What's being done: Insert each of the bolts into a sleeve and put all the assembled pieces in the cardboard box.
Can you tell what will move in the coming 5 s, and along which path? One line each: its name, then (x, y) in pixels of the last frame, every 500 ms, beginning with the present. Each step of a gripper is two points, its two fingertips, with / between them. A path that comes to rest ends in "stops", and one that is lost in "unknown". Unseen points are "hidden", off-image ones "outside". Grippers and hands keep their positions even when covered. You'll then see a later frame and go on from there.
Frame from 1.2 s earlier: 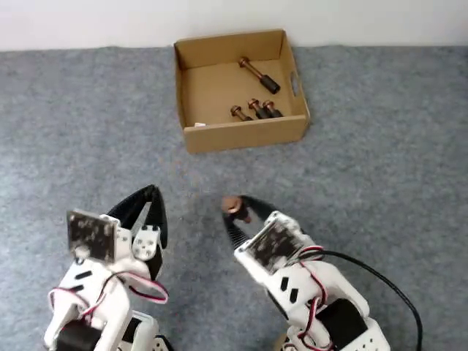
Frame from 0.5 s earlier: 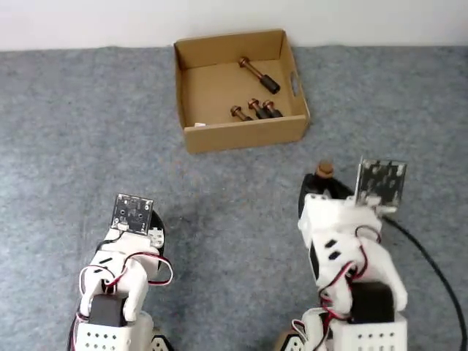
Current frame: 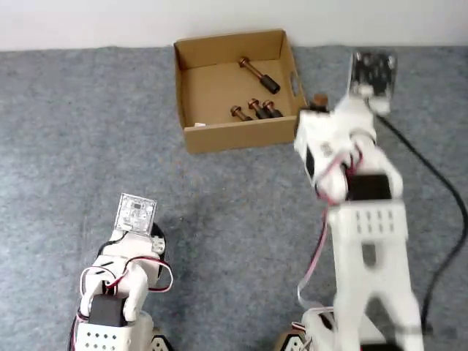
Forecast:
copper bolt with black sleeve: (319, 110) (299, 59) hidden hidden (276, 108) stops
right gripper: (304, 110)/(325, 110) (292, 61)/(307, 60) (279, 92)/(293, 89) (271, 105)/(288, 100) (276, 92)/(297, 88) (285, 83)/(307, 80) (295, 74)/(317, 72) (305, 114)/(325, 113) (315, 166)/(332, 167) (323, 211)/(337, 214) (319, 234)/(332, 236)

